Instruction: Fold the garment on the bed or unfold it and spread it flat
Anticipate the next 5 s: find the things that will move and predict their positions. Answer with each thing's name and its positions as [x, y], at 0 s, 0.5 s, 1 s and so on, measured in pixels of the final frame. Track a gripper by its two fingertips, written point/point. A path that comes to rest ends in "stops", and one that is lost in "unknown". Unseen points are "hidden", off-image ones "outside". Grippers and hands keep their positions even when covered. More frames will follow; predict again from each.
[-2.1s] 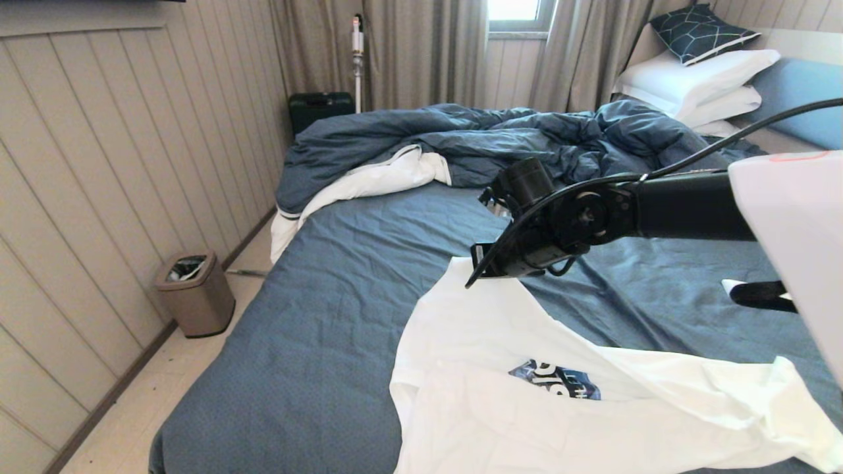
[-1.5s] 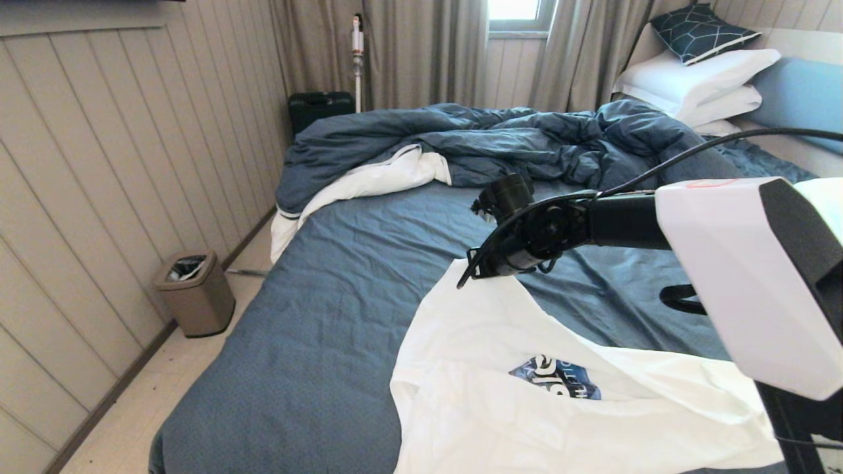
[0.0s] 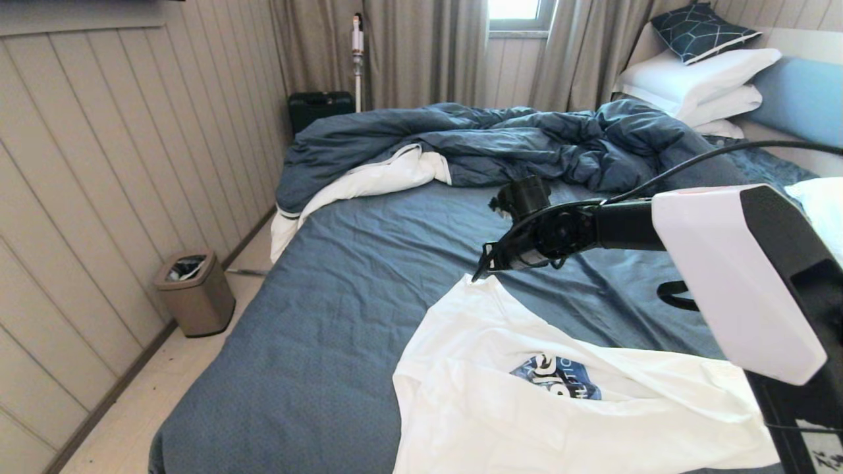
white printed T-shirt: [572, 395] [572, 395] [572, 395] [572, 395] [572, 395] [572, 395] [572, 395] [573, 394] [577, 390] [583, 386] [588, 381]
robot's right gripper: [480, 262]/[514, 258] [520, 263]/[566, 262] [630, 327]/[633, 327] [691, 374]/[696, 371] [655, 379]/[693, 356] [633, 392]/[680, 363] [629, 384]/[667, 360] [641, 363]/[642, 362] [627, 323]/[629, 323] [621, 300]/[622, 299] [610, 286]/[614, 285]

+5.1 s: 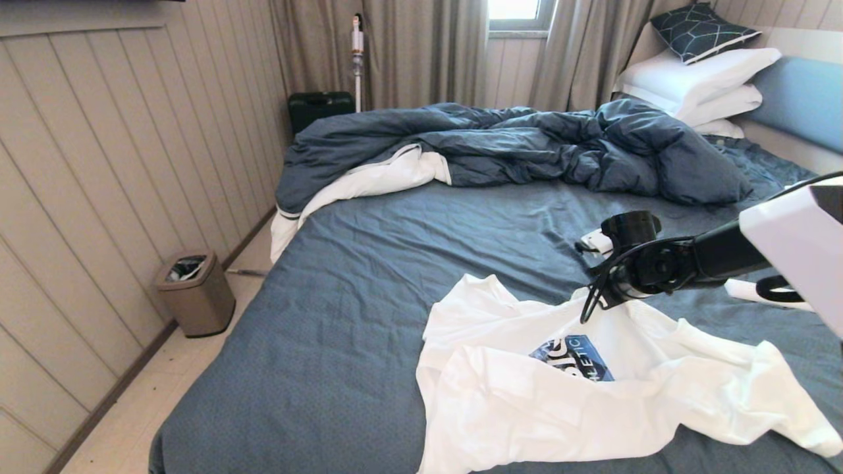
robot's right gripper: [607, 289]/[616, 285] [600, 298]/[633, 283] [625, 296]/[656, 287] [697, 301]/[699, 301] [696, 318]/[714, 321] [679, 315]/[721, 322] [666, 319]/[715, 328] [662, 324]/[713, 333] [674, 328]/[704, 334] [689, 330]/[690, 330] [703, 294]/[705, 294]

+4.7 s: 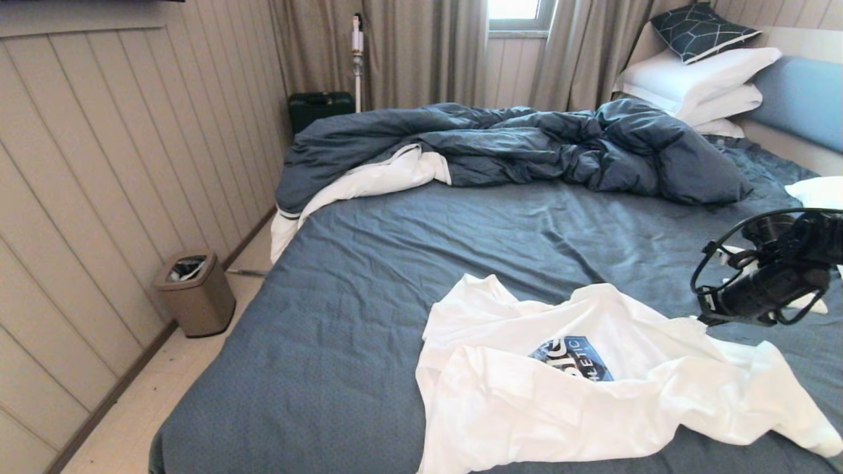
robot's left gripper: outside outside outside outside outside outside outside outside [43, 440]/[45, 441] [277, 359]/[278, 359] [401, 358]/[405, 359]
robot's right gripper: [691, 324]/[693, 324] [711, 283]/[713, 284] [731, 272]/[733, 273] [726, 286]/[728, 286] [712, 284]/[745, 290] [721, 257]/[775, 271] [717, 297]/[753, 311] [731, 332]/[733, 333] [745, 346]/[747, 347] [760, 336]/[763, 337] [739, 317]/[741, 318]

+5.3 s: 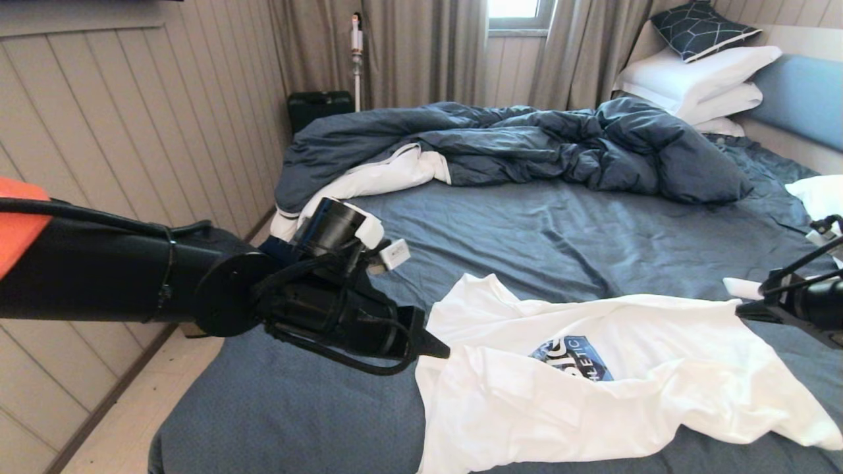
robot's left gripper: [420, 351]/[447, 353] [467, 368]/[520, 378] [483, 384]/[547, 397] [473, 366]/[537, 376] [471, 367]/[534, 377] [492, 371]/[522, 376] [513, 387]/[514, 388] [516, 411]/[518, 412] outside outside outside

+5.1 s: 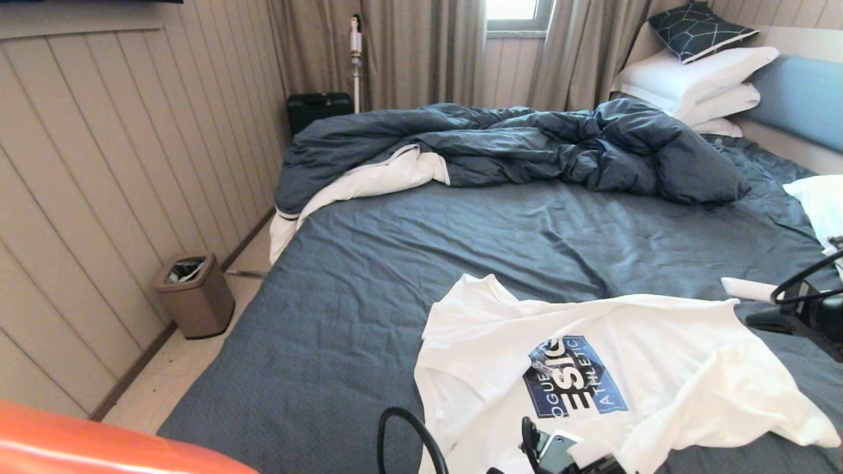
robot's left gripper: outside [503, 414]/[579, 442] [404, 312]/[458, 311] [414, 305]/[417, 304] [416, 289]/[417, 289] [405, 280]/[406, 280] stops
robot's right gripper: [741, 323]/[742, 324] [739, 323]/[740, 324] [735, 325]/[736, 326] [732, 329]/[733, 330] [768, 341]/[769, 342] [776, 352]/[814, 368] [728, 340]/[787, 358] [688, 338]/[753, 350] [681, 352]/[748, 364] [689, 361]/[761, 374] [700, 366]/[775, 381]

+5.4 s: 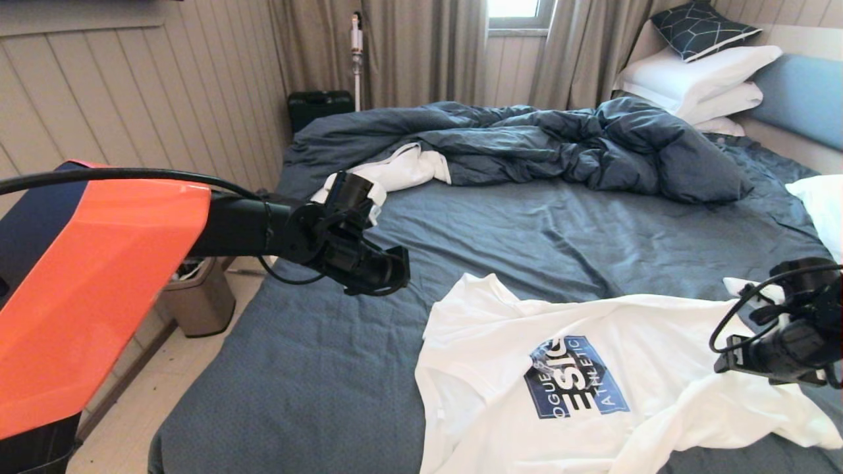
robot's left gripper: [405, 285]/[406, 285] [408, 286]/[409, 286] [410, 289]/[411, 289] [414, 291]/[415, 291] [415, 291]/[416, 291] [415, 290]/[416, 290] [414, 290]/[416, 289] [408, 276]/[409, 276] [387, 261]/[388, 260] [401, 270]/[402, 270] [414, 281]/[415, 281]
robot's right gripper: [711, 370]/[765, 381] [725, 378]/[727, 378] [735, 379]/[737, 379] [778, 424]/[780, 424] outside outside outside [822, 466]/outside [819, 347]/outside [827, 330]/[829, 331] [802, 318]/[804, 319]

